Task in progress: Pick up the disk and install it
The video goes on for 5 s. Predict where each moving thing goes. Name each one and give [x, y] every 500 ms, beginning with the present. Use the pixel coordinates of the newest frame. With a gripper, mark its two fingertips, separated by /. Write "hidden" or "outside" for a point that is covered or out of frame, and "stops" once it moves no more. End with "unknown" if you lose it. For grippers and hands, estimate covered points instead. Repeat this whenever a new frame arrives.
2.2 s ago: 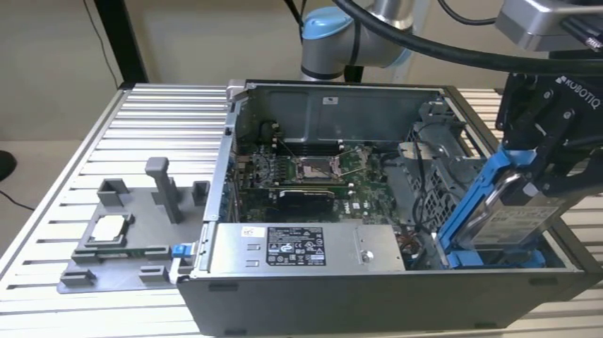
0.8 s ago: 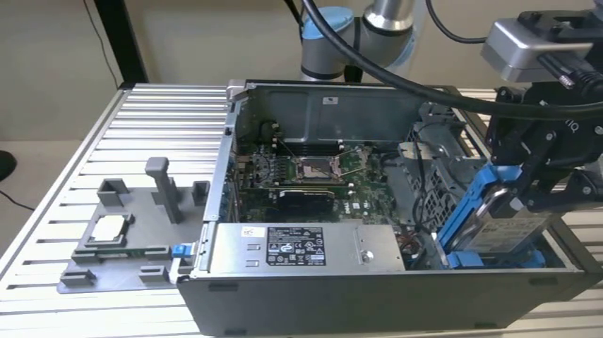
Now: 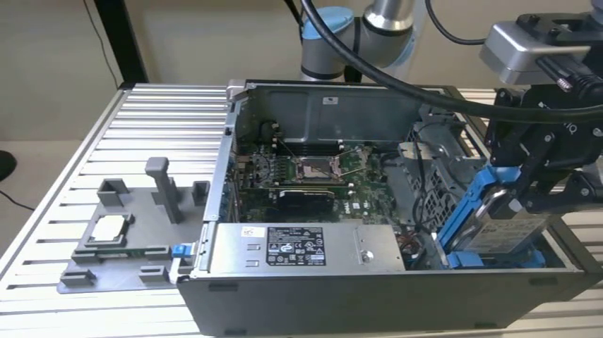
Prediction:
hard disk in blue caddy: [484, 225] [478, 236] [464, 264] stops
gripper: [494, 201]/[494, 201] [482, 163]/[523, 230] [482, 163]/[523, 230] [482, 163]/[522, 230] [482, 163]/[522, 230] [481, 163]/[522, 230] [481, 163]/[520, 229] [484, 162]/[522, 228] [488, 159]/[524, 225] [490, 163]/[525, 228] [490, 168]/[523, 233]

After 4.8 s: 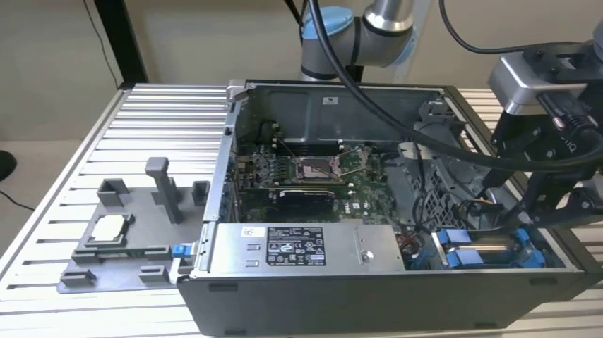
gripper: [491, 166]/[524, 231] [490, 170]/[522, 235] [488, 172]/[518, 237] [486, 172]/[514, 236] [484, 168]/[510, 233] [484, 166]/[508, 230] [481, 169]/[503, 232] [478, 169]/[500, 231] [480, 169]/[502, 231] stops

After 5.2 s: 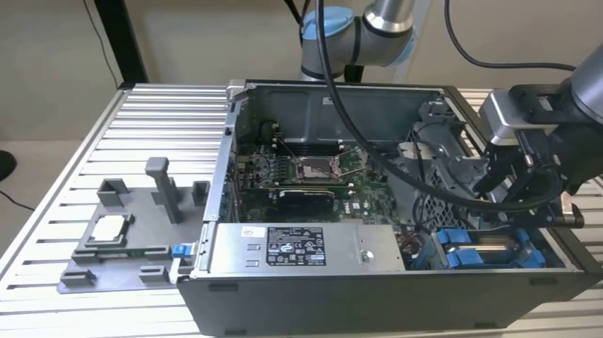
gripper: [482, 168]/[505, 230] [483, 168]/[505, 230] [484, 167]/[506, 229] [485, 166]/[507, 228] [485, 166]/[508, 228] [486, 165]/[509, 227] [487, 164]/[510, 226] [487, 164]/[511, 226] [493, 200]/[493, 200] [496, 203]/[496, 203] [502, 207]/[502, 207]

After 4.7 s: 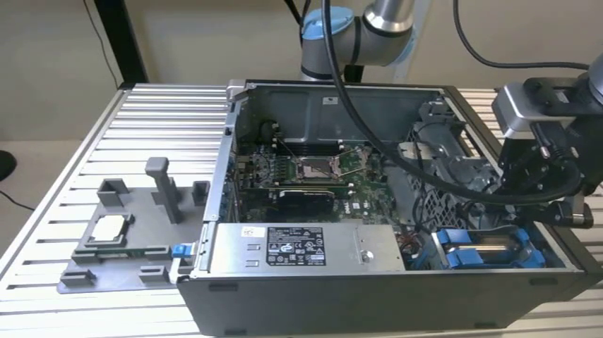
gripper: [498, 205]/[498, 205] [504, 209]/[504, 209] [507, 213]/[507, 213] [510, 217]/[510, 217] [506, 219]/[506, 219] [503, 223]/[503, 223] stops

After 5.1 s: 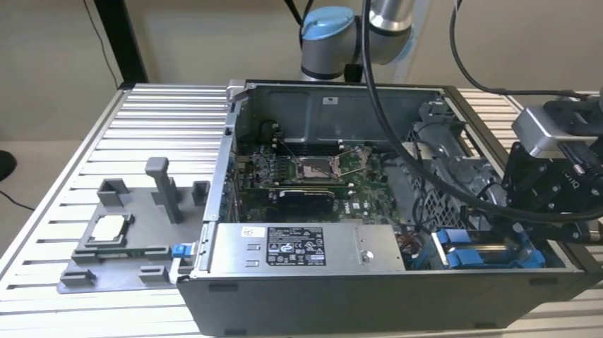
gripper: [503, 226]/[503, 226] [502, 225]/[502, 225] [502, 227]/[502, 227] [501, 230]/[501, 230] [501, 230]/[501, 230] [501, 230]/[501, 230] [499, 232]/[499, 232] [499, 232]/[499, 232] [499, 231]/[499, 231] [505, 224]/[505, 224] [513, 216]/[513, 216]

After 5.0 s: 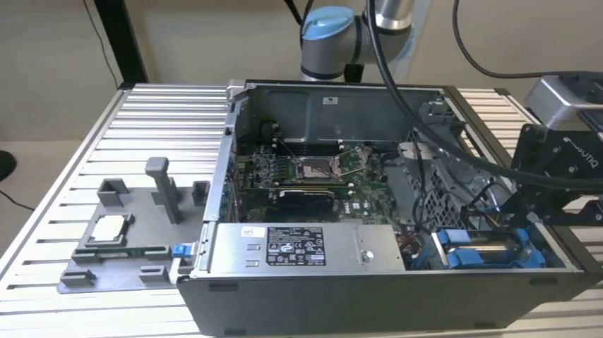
gripper: [513, 216]/[513, 216] [515, 213]/[515, 213] [518, 207]/[518, 207] [522, 207]/[522, 207] [522, 207]/[522, 207] [522, 207]/[522, 207] [524, 207]/[524, 207] [531, 211]/[531, 211] [534, 212]/[534, 212] [526, 177]/[563, 241] [524, 179]/[560, 243]

